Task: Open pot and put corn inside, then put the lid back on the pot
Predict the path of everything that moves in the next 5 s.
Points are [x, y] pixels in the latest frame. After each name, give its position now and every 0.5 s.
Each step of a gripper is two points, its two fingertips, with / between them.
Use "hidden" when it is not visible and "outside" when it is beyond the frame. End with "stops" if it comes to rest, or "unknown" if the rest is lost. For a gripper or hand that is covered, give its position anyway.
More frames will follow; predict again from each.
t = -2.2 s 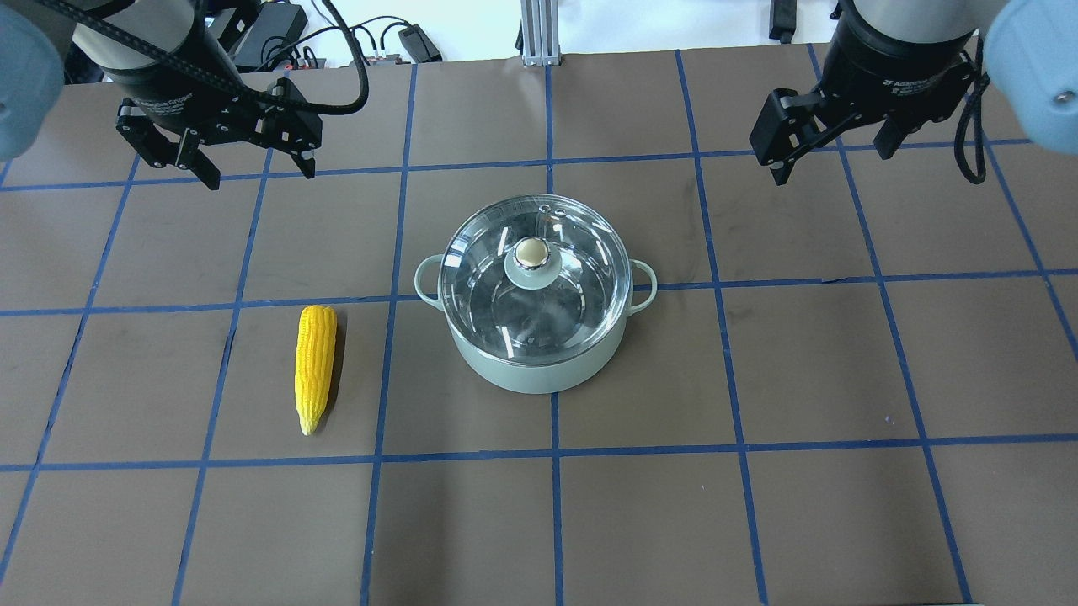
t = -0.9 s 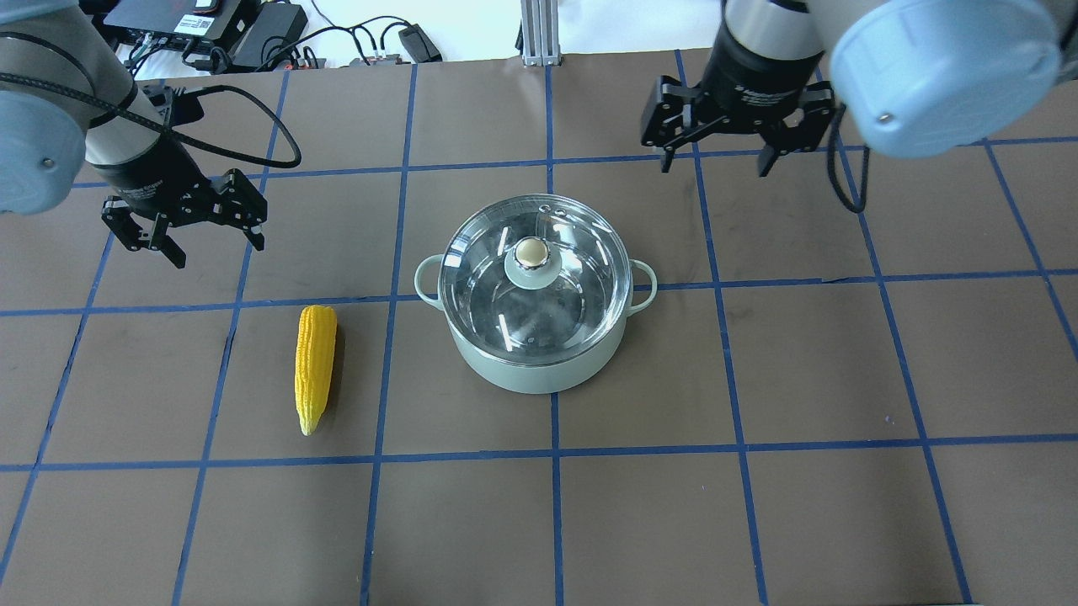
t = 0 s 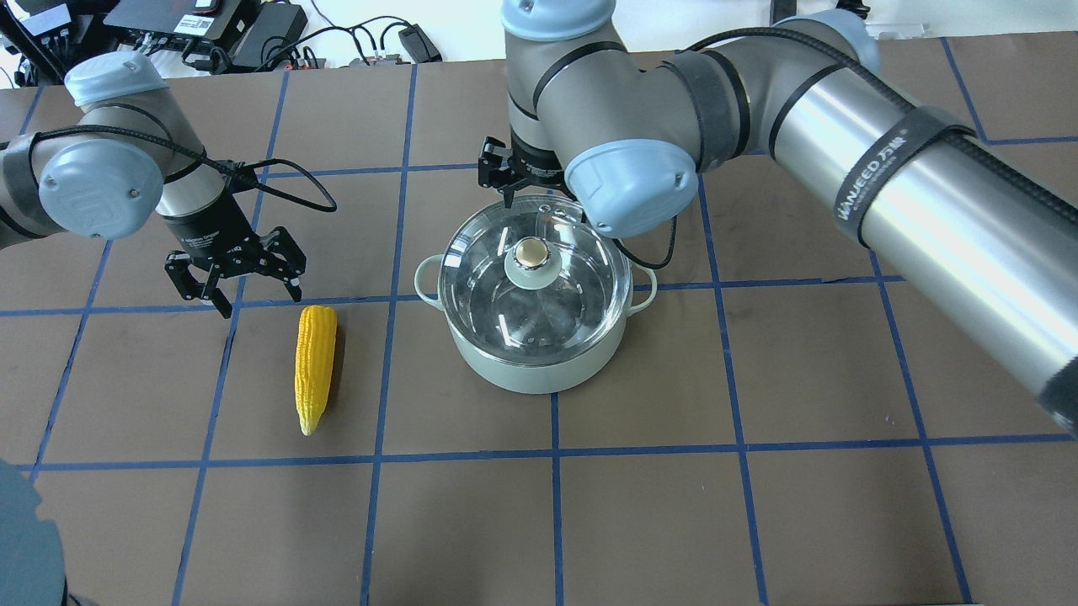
yellow corn cob: [315, 367] [315, 367] [315, 367] [315, 367] [315, 367] [314, 341] [312, 310] [310, 280] [471, 221] [538, 270] [541, 288]
glass pot lid with knob: [536, 278] [536, 278] [536, 278] [536, 278] [537, 280] [603, 258] [679, 231] [755, 204] [892, 199] [903, 204] [901, 205]
robot's left gripper: [231, 311]/[295, 296] [244, 318]/[306, 303] [266, 342]/[326, 326] [274, 358]/[333, 342] [287, 356]/[338, 341] [297, 347]/[325, 339] [274, 308]/[303, 299] [346, 230]/[371, 222] [455, 203]/[479, 189] [521, 247]/[544, 235] [526, 270]/[548, 261]
robot's right gripper: [518, 204]/[587, 218] [509, 234]/[563, 245] [521, 251]/[563, 258] [519, 252]/[563, 259] [525, 261]/[561, 267] [522, 245]/[559, 250] [614, 194]/[656, 193] [793, 172]/[840, 163] [877, 172]/[924, 162] [888, 178]/[934, 167] [886, 179]/[932, 169]

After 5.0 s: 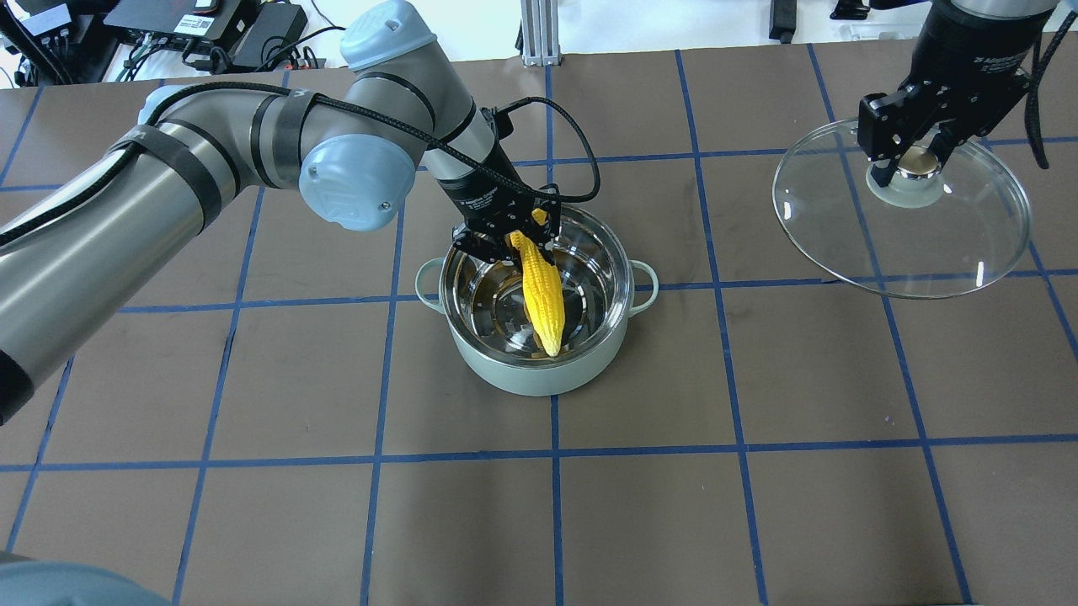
glass pot lid with knob: [901, 205] [897, 204] [870, 199] [755, 201] [652, 227] [549, 253] [534, 263] [532, 278] stops
robot's left gripper: [526, 270]/[548, 261] [512, 271]/[558, 250] [451, 235]/[517, 218] [330, 163]/[405, 160] [231, 149]/[314, 148] [214, 140]/[302, 138] [217, 141]/[305, 140] [227, 155]/[313, 154] [229, 155]/[315, 154] [229, 155]/[315, 155] [239, 154]/[324, 151]
robot's right gripper: [886, 179]/[932, 169] [884, 178]/[930, 168] [861, 174]/[907, 165] [733, 174]/[778, 166] [590, 205]/[632, 199] [530, 232]/[569, 227] [516, 256]/[555, 252] stops

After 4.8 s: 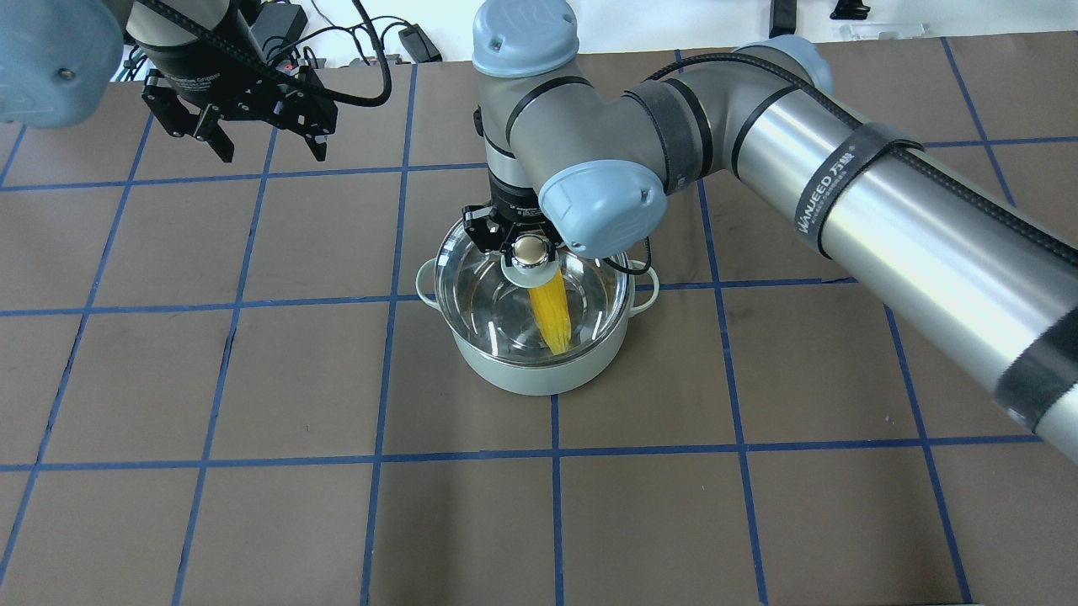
robot's left gripper: [232, 155]/[318, 153] [241, 154]/[326, 150] [242, 155]/[327, 152] [244, 171]/[329, 167] [246, 178]/[331, 174] stops
robot's right gripper: [518, 261]/[555, 257] [518, 262]/[555, 258] [520, 262]/[557, 258] [524, 262]/[560, 258] [523, 263]/[560, 259] [518, 263]/[563, 259] [518, 260]/[567, 256] [524, 259]/[561, 256] [526, 261]/[563, 258] [525, 258]/[565, 255] [510, 239]/[573, 235]

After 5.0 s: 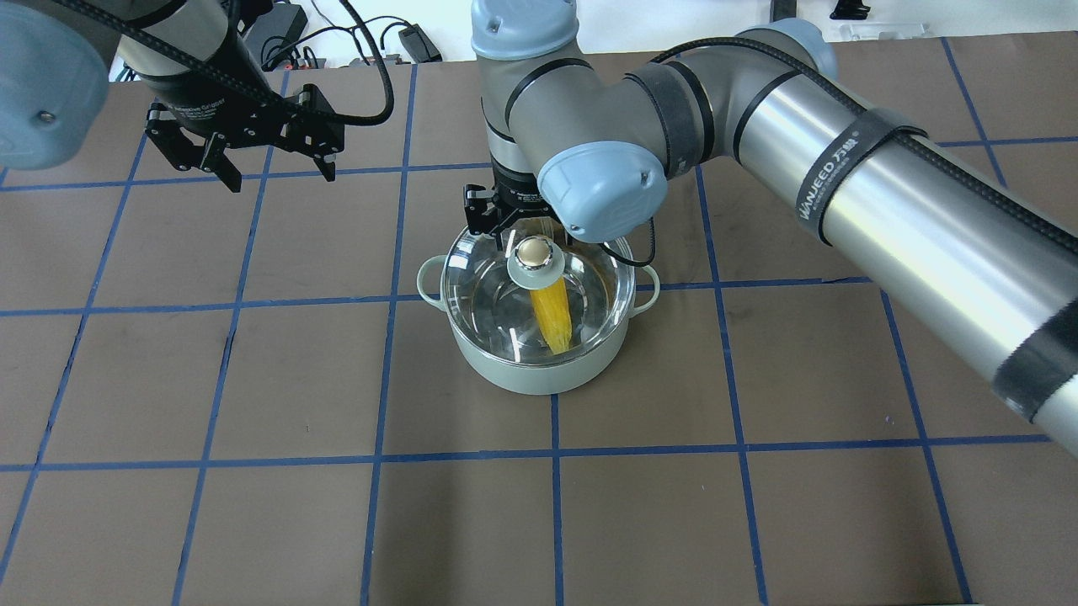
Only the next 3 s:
robot's right gripper: [510, 240]/[573, 235] [546, 204]/[613, 198] [676, 170]/[759, 148] [738, 155]/[824, 128] [731, 149]/[813, 128] [759, 141]/[840, 119] [770, 144]/[853, 123]

